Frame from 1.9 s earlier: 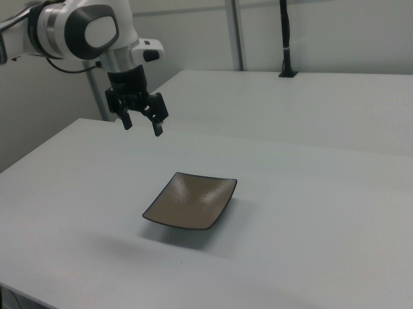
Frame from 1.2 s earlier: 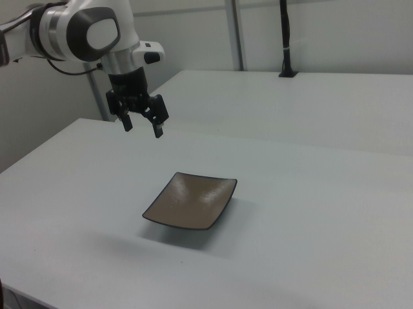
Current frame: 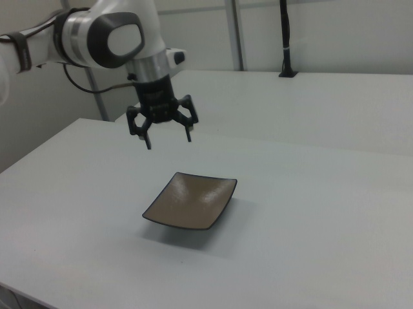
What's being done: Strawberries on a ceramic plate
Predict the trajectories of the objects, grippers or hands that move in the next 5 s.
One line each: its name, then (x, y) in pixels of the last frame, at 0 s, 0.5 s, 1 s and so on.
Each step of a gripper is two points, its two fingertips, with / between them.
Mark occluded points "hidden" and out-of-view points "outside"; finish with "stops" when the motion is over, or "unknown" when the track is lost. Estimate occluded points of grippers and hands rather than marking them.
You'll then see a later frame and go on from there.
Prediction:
red strawberry: hidden hidden hidden hidden hidden hidden hidden hidden (250, 201) (232, 191) (197, 171)
gripper: (188, 140)/(151, 147) (232, 170)/(192, 175) (273, 216)/(230, 217) (316, 261)/(272, 267) (331, 302)/outside outside outside (309, 294)/(294, 297) (279, 225)/(264, 229) (233, 178)/(220, 182) (197, 159)/(185, 161)

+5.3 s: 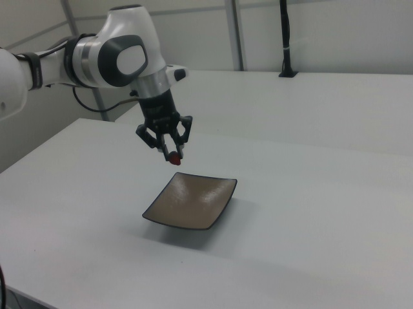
red strawberry: (174, 158) (177, 167) (185, 178) (193, 188) (195, 195) (198, 202) stops
gripper: (181, 157)/(169, 159) (181, 167)/(170, 168) (192, 178)/(182, 179) (197, 188)/(187, 189) (199, 197)/(189, 197) (207, 191)/(179, 193) (197, 165)/(168, 165) (172, 142)/(142, 140) (151, 135)/(125, 131) (153, 135)/(124, 132) (156, 132)/(127, 130)

